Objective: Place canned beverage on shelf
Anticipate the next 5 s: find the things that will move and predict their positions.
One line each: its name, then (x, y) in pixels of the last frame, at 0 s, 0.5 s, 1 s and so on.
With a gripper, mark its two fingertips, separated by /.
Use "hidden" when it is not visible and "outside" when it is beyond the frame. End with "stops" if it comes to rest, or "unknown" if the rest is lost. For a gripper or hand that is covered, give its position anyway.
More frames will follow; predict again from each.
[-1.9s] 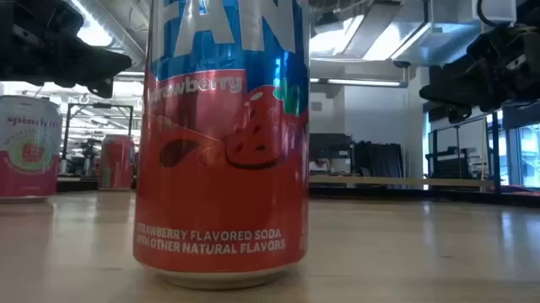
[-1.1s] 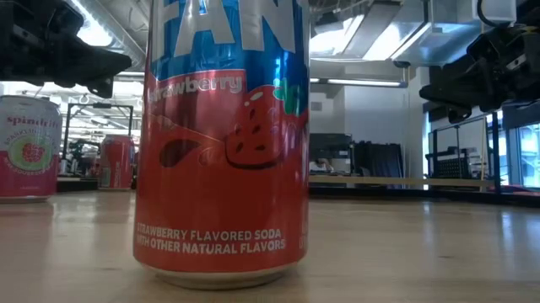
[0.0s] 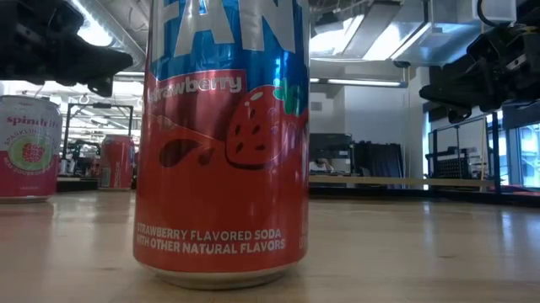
robot's left gripper: (133, 60)/(133, 60) (129, 5)/(129, 5) outside outside (184, 3)/(184, 3) (184, 4)/(184, 4) (184, 4)/(184, 4) (185, 5)/(185, 5) (185, 5)/(185, 5) (185, 6)/(185, 6) (183, 2)/(183, 2)
robot's right gripper: (423, 94)/(421, 95) (421, 80)/(419, 81) (405, 63)/(404, 64) (359, 56)/(359, 57) (316, 65)/(318, 77) (294, 50)/(298, 70) (290, 62)/(290, 83) (283, 101)/(280, 113) (283, 121)/(277, 132) (275, 137)/(272, 143) (306, 82)/(303, 91)

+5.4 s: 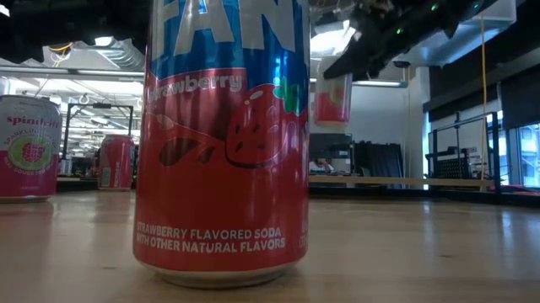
pink and white Spindrift can: (333, 92) (323, 113) (312, 134) (306, 147) stops
robot's left gripper: (183, 1)/(183, 1) (185, 6)/(185, 6) (185, 6)/(185, 6) (185, 6)/(185, 6) (185, 6)/(185, 6) (185, 7)/(185, 7) (200, 25)/(200, 25) outside (218, 17)/(216, 8) (215, 31)/(213, 16) (207, 46)/(199, 24)
robot's right gripper: (326, 78)/(331, 85) (316, 108)/(325, 114) (302, 118)/(312, 124) (296, 133)/(306, 138) (294, 130)/(308, 138) (314, 70)/(315, 86) (330, 46)/(308, 61) (344, 58)/(316, 71) (350, 63)/(319, 75) (354, 67)/(321, 78) (354, 67)/(321, 79)

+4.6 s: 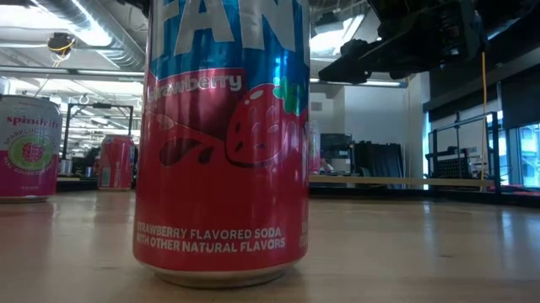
pink and white Spindrift can: (24, 149) (24, 149) (24, 149) (24, 149) (24, 149) (24, 149) (36, 149) (112, 127) (221, 131) (295, 143) (297, 152)
robot's left gripper: (215, 30)/(214, 15) (206, 46)/(198, 19) (148, 78)/(159, 49) (79, 90)/(103, 73) (30, 103)/(57, 94) (19, 122)/(42, 112) (26, 138)/(37, 128) (113, 115)/(117, 96) (233, 112)/(239, 96) (290, 137)/(296, 125) (292, 135)/(299, 118)
robot's right gripper: (354, 67)/(321, 78) (354, 68)/(321, 79) (354, 67)/(321, 79) (354, 67)/(321, 79) (355, 70)/(322, 81) (351, 72)/(320, 82) (351, 72)/(320, 82) (381, 89)/(347, 106) (382, 113)/(352, 123) stops

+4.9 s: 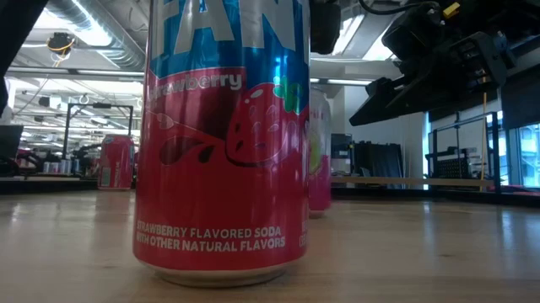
pink and white Spindrift can: (298, 151) (295, 152) (294, 152) (294, 152) (294, 152) (291, 152) (312, 115) (319, 113) (317, 127) (311, 140) (308, 143)
robot's left gripper: (291, 137)/(298, 120) (292, 120)/(299, 100) (278, 61)/(280, 42) (241, 107)/(242, 92) (236, 128)/(236, 114) (237, 128)/(238, 115) (237, 128)/(237, 114) (237, 128)/(238, 114) (238, 127)/(239, 115) (241, 123)/(243, 109) (242, 122)/(244, 108)
robot's right gripper: (382, 114)/(352, 124) (378, 107)/(349, 118) (366, 70)/(339, 94) (332, 60)/(305, 85) (294, 89)/(277, 108) (286, 110)/(271, 125) (301, 68)/(289, 82) (315, 83)/(309, 90) (311, 108)/(310, 113) (304, 119)/(304, 123) (302, 123)/(303, 126)

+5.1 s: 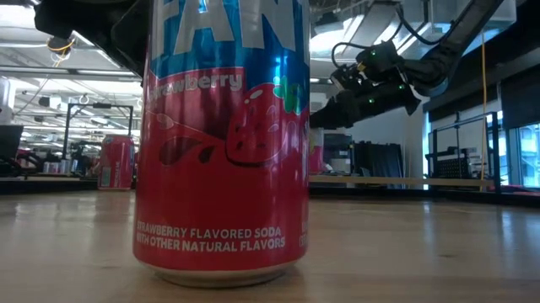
robot's left gripper: (242, 122)/(244, 108) (242, 122)/(244, 108) (247, 120)/(255, 108) (261, 91)/(282, 87) (241, 120)/(263, 117) (244, 138)/(266, 138) (242, 153)/(264, 154) (249, 148)/(263, 148) (267, 116)/(283, 108) (314, 124)/(334, 116) (318, 134)/(346, 126)
robot's right gripper: (301, 124)/(302, 127) (303, 117)/(304, 121) (339, 96)/(339, 102) (338, 78)/(337, 92) (338, 84)/(338, 95) (334, 98)/(335, 107) (329, 104)/(330, 112) (330, 100)/(329, 108) (353, 124)/(345, 128) (365, 135)/(354, 139) (365, 133)/(353, 138)

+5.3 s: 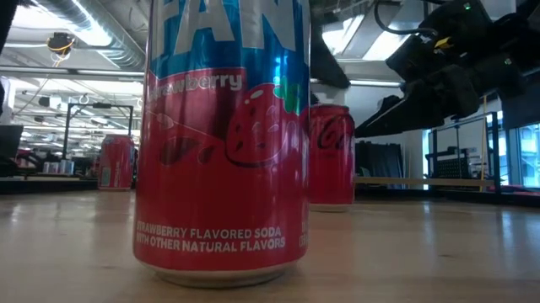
red Coca-Cola can: (327, 158) (326, 158) (325, 158) (322, 158) (319, 158) (317, 158) (320, 158) (329, 149) (357, 115) (354, 129) (342, 137)
robot's left gripper: (320, 96)/(346, 80) (264, 124)/(283, 125) (271, 129)/(293, 125) (275, 130)/(296, 124) (275, 130)/(295, 125) (276, 128)/(297, 122) (277, 128)/(297, 122) (277, 127)/(297, 121) (275, 129)/(295, 124) stops
robot's right gripper: (365, 130)/(352, 136) (365, 114)/(347, 125) (346, 111)/(331, 124) (330, 118)/(319, 130) (321, 119)/(312, 132) (318, 118)/(312, 135) (313, 132)/(309, 144) (319, 122)/(314, 130) (351, 85)/(347, 91) (348, 109)/(347, 117) (331, 124)/(330, 130)

